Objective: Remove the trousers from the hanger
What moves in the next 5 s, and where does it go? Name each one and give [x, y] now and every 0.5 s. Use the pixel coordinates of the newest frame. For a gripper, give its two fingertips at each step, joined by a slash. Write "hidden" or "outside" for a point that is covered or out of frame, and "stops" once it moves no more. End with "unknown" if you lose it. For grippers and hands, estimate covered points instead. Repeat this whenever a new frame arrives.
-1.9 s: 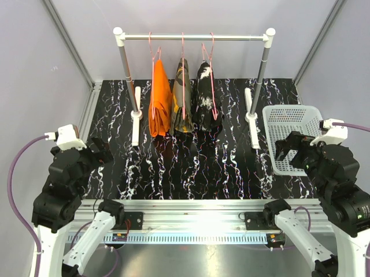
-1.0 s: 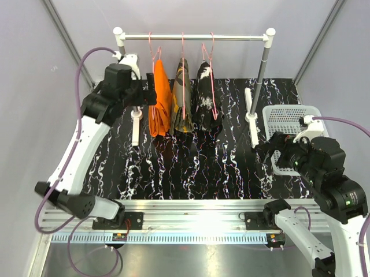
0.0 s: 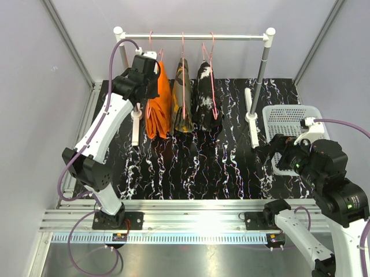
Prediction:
orange trousers: [158, 104] [157, 106] [157, 97] [136, 118] [128, 129] [123, 123] [119, 116] [119, 115] [115, 116] [127, 121] [134, 119]
pink hanger: [153, 77] [152, 73] [148, 67] [115, 100] [105, 110] [100, 102] [95, 94] [92, 92] [91, 92] [109, 95] [114, 98]
robot's left gripper: [152, 93]/[153, 93] [152, 83]/[152, 83] [150, 73]/[151, 73] [117, 113]/[118, 112] [115, 124]/[116, 124] [114, 111]/[114, 111] [111, 101]/[111, 100] [110, 100]/[110, 99] [109, 100]/[109, 100] [120, 106]/[121, 105] [125, 108]/[126, 108]
robot's right gripper: [256, 148]/[277, 148] [255, 145]/[276, 146] [243, 131]/[263, 128] [199, 142]/[212, 128] [154, 155]/[172, 138] [139, 154]/[158, 139] [131, 159]/[150, 145] [128, 156]/[147, 143] [124, 145]/[143, 130] [121, 129]/[140, 113] [132, 120]/[134, 117]

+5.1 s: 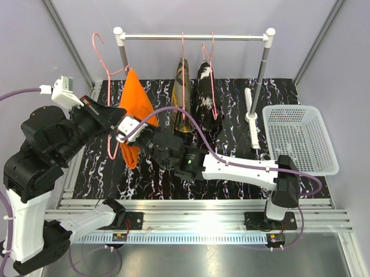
orange trousers: [136, 118] [140, 129] [152, 112] [172, 107] [197, 98] [222, 84] [248, 98] [274, 112] [297, 127] [322, 141] [293, 138]
pink hanger: [114, 98] [117, 114] [119, 114] [125, 115] [134, 118] [142, 121] [137, 123] [132, 125] [139, 132] [149, 141] [150, 145]
robot's left gripper: [125, 109]/[125, 109] [125, 125]/[125, 125] [127, 133]/[128, 133] [131, 129]/[131, 129] [136, 135]/[136, 135] [140, 136]/[141, 136] [133, 140]/[133, 140] [132, 140]/[132, 140] [135, 142]/[135, 142] [147, 152]/[148, 152] [148, 158]/[148, 158]
robot's right gripper: [133, 120]/[135, 117] [138, 109]/[140, 106] [160, 62]/[164, 60] [186, 62]/[189, 59] [241, 60]/[245, 58] [276, 33]/[280, 32] [350, 41]/[356, 42] [326, 80]/[331, 80] [332, 93]/[336, 93] [336, 114]/[339, 115] [298, 108]/[306, 105]

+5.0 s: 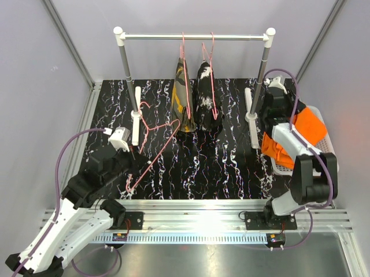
orange trousers: [293, 138] [287, 136] [289, 137] [293, 140] [281, 137] stops
pink hanger: [150, 145] [150, 145] [150, 145] [149, 144] [141, 134] [142, 120] [138, 84] [144, 73] [150, 74] [152, 72] [153, 72]
white perforated basket: [299, 140] [299, 140] [299, 140] [298, 140] [286, 137] stops
robot's left gripper: [148, 158]/[148, 158] [148, 158]/[148, 158] [147, 158]/[148, 158] [146, 158]/[146, 158] [137, 148]/[138, 148] [138, 136]/[138, 136] [139, 99]/[139, 99] [146, 88]/[146, 88] [142, 93]/[155, 93] [148, 91]/[173, 91] [173, 95]/[195, 97]
robot's right gripper: [300, 108]/[306, 106] [287, 110]/[308, 116] [273, 138]/[288, 147] [276, 144]/[293, 149] [263, 139]/[279, 148] [278, 122]/[297, 133] [266, 121]/[286, 126] [251, 148]/[266, 143] [251, 150]/[265, 144] [266, 142]/[286, 146] [263, 144]/[282, 147]

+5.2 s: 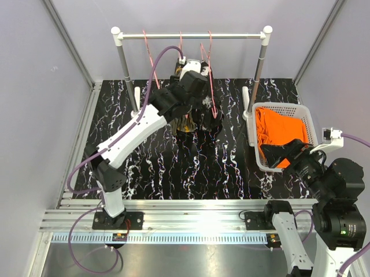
green and yellow camouflage trousers: [182, 100] [182, 100] [180, 104] [178, 104] [175, 103] [176, 106] [180, 110] [173, 111] [166, 112] [168, 112] [164, 114]
pink hanger: [153, 72] [152, 72] [151, 69] [149, 70] [148, 71] [149, 70] [149, 68] [151, 66] stops
pink hanger: [183, 76] [182, 75] [177, 73] [170, 69] [164, 65] [159, 71] [160, 77] [156, 78] [146, 78] stops
robot's left gripper: [177, 97]/[194, 99] [180, 94]/[180, 94] [176, 90]/[176, 90] [173, 78]/[174, 78] [169, 80]/[169, 80] [164, 94]/[164, 94] [169, 94]/[169, 94] [166, 92]/[166, 92] [161, 92]/[161, 92] stops
robot's right gripper: [263, 145]/[281, 148] [261, 146]/[279, 148] [261, 146]/[279, 148] [257, 141]/[277, 141] [235, 121]/[253, 116] [192, 138]/[211, 124] [182, 157]/[201, 144] [176, 160]/[194, 146] [167, 150]/[186, 136] [163, 138]/[185, 123] [163, 147]/[182, 129]

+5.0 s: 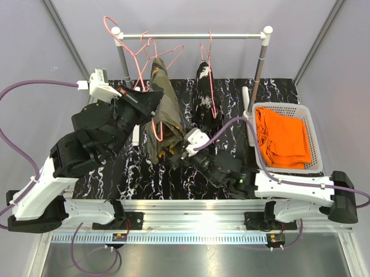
green and yellow camouflage trousers: [164, 114] [169, 114] [169, 114] [174, 114] [179, 114] [185, 109] [203, 95] [256, 107] [309, 120] [330, 130] [298, 138]
pink hanger: [152, 63] [150, 67] [150, 67] [150, 69] [149, 71] [150, 73] stops
pink hanger: [145, 78] [147, 80] [150, 83] [154, 90] [159, 97] [160, 107] [157, 120] [155, 122] [152, 124] [151, 127] [151, 131]
robot's left gripper: [160, 92]/[161, 92] [162, 94]/[162, 94] [163, 97]/[163, 97] [173, 98]/[173, 98] [175, 104]/[176, 103] [163, 124]/[163, 123] [159, 140]/[159, 140] [148, 141]/[148, 141] [149, 142]/[149, 142] [153, 149]/[153, 149] [151, 150]/[152, 150]
robot's right gripper: [163, 147]/[182, 129] [161, 126]/[184, 109] [166, 124]/[188, 109] [170, 116]/[185, 103] [178, 112]/[178, 112] [190, 94]/[190, 94] [224, 40]/[224, 40] [282, 48]/[282, 48] [327, 84]/[327, 84] [322, 116]/[322, 116] [299, 104]/[299, 104]

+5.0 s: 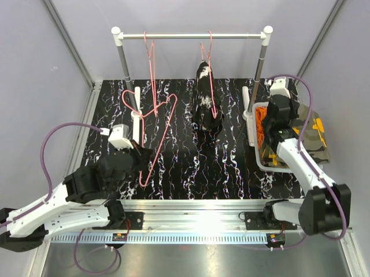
green and yellow camouflage trousers: [296, 138] [289, 138] [284, 138] [286, 138] stops
pink hanger: [152, 73] [152, 73] [151, 72] [151, 69] [152, 66] [152, 66] [152, 69] [151, 72] [151, 70] stops
pink hanger: [151, 132] [151, 126] [151, 110] [153, 94] [160, 83] [166, 72] [171, 72] [173, 74] [176, 72] [175, 70] [168, 67]
robot's left gripper: [151, 150]/[152, 150] [151, 148]/[151, 148] [149, 132]/[149, 132] [153, 118]/[154, 118] [158, 104]/[159, 104] [165, 83]/[165, 84] [167, 95]/[168, 96] [154, 95]/[178, 95] [188, 95]/[214, 98] [204, 96]/[223, 97] [204, 93]/[206, 94]
robot's right gripper: [298, 104]/[298, 104] [272, 105]/[294, 107] [278, 114]/[295, 126] [271, 129]/[281, 145] [282, 104]/[300, 119] [271, 123]/[290, 126] [262, 130]/[280, 131] [264, 137]/[284, 139] [266, 149]/[286, 150] [264, 152]/[281, 153] [263, 153]/[280, 152]

